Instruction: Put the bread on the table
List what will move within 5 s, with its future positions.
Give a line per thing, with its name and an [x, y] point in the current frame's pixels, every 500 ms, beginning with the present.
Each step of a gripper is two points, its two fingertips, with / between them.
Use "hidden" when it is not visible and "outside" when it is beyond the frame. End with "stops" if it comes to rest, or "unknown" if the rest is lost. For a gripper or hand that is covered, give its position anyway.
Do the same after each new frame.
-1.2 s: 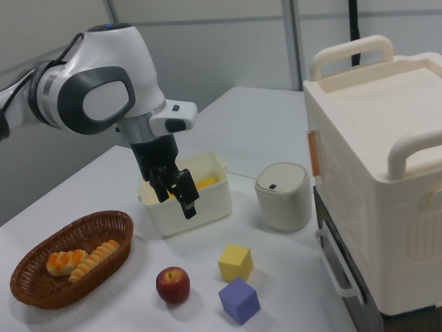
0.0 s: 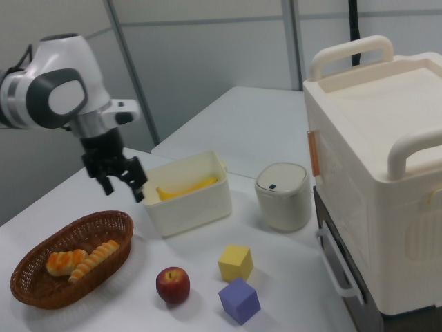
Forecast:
long ridged bread: [94, 261] [94, 261] [94, 261] [94, 261] [96, 258] [99, 249] [103, 240] [129, 242] [193, 263] [221, 274] [214, 274]
purple cube: [239, 300] [239, 300] [239, 300] [239, 300] [239, 300] [239, 300] [239, 300] [238, 301] [234, 305] stops
gripper: [140, 200]/[113, 194] [107, 214]/[81, 209] [97, 237]/[71, 232] [96, 250]/[75, 244] [107, 262]/[87, 258] [107, 263]/[99, 261] [102, 240]/[94, 238] [137, 231]/[128, 228] [208, 245]/[194, 240] [233, 242]/[206, 231] [232, 220]/[205, 208]

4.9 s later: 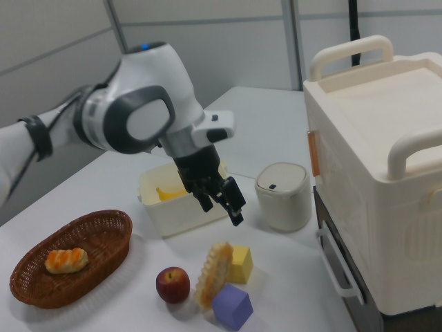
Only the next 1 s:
gripper: [238, 222]/[211, 210] [216, 217]/[191, 200] [189, 210]/[164, 195]

